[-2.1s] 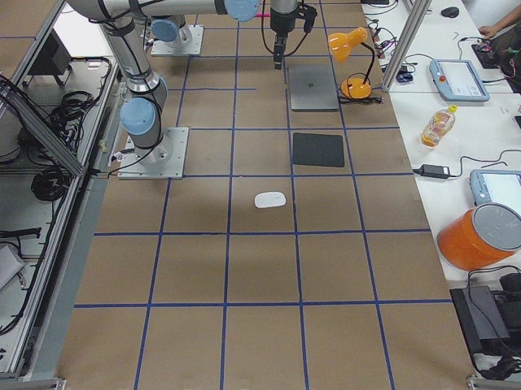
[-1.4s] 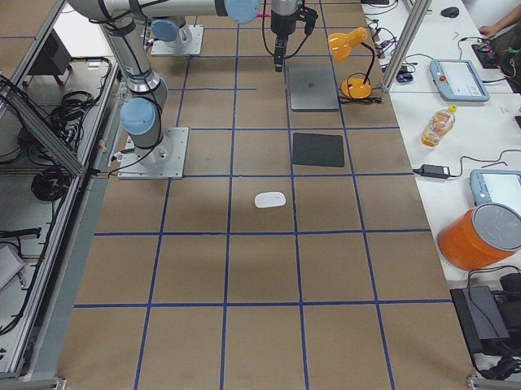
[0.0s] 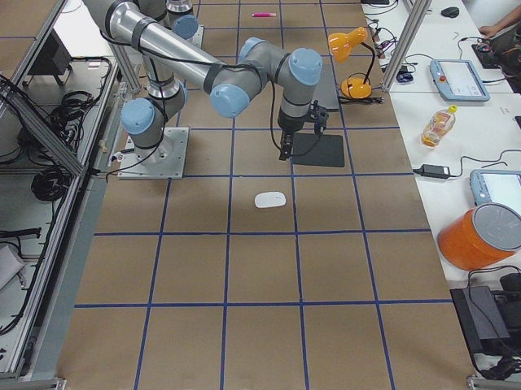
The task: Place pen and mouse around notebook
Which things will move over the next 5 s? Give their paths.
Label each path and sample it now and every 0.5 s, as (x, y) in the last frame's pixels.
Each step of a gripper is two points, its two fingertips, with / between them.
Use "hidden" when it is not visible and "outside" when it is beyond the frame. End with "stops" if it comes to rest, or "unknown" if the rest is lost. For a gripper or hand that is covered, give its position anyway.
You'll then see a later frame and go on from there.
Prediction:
white computer mouse: (269, 200) (269, 200) (269, 200) (269, 200) (269, 200) (269, 200) (269, 200) (270, 200) (270, 200) (271, 199) (282, 189)
pink pen: (264, 15) (264, 15) (264, 15) (264, 15) (264, 15) (264, 17) (266, 35) (268, 52) (266, 66) (264, 79) (263, 85)
right gripper: (283, 160)/(286, 153) (280, 176)/(282, 168) (276, 191)/(279, 183) (272, 207)/(275, 198) (273, 210)/(276, 200) (274, 212)/(278, 202) (274, 212)/(278, 202) (274, 211)/(278, 201) (275, 211)/(278, 201) (275, 210)/(278, 200) (286, 199)/(288, 189)
left gripper: outside outside outside (268, 18)/(268, 13) (268, 18)/(268, 14) (268, 19)/(269, 15) (271, 35)/(270, 32) (274, 50)/(270, 48) (271, 62)/(267, 61) (267, 75)/(263, 74) (269, 72)/(262, 71)

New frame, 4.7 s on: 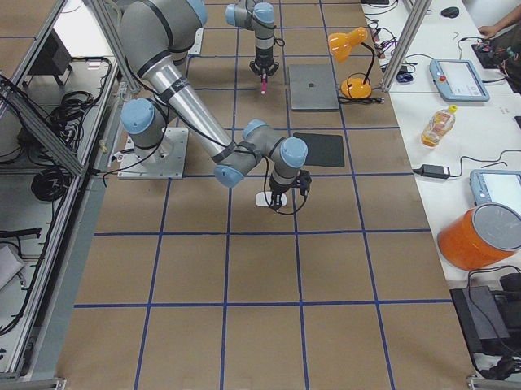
white computer mouse: (271, 199) (288, 183) (305, 168) (319, 154) (324, 147) stops
right gripper: (275, 210)/(278, 200) (292, 193)/(294, 183) (309, 176)/(311, 167) (323, 161)/(324, 153) (327, 154)/(328, 145) (325, 146)/(327, 137) (320, 137)/(322, 129) (314, 128)/(316, 121) (301, 108)/(303, 102) (284, 85)/(285, 80) (277, 86)/(277, 80)
left gripper: (266, 79)/(262, 79) (271, 68)/(262, 66) (276, 58)/(261, 53) (279, 50)/(260, 44) outside outside outside outside outside outside outside

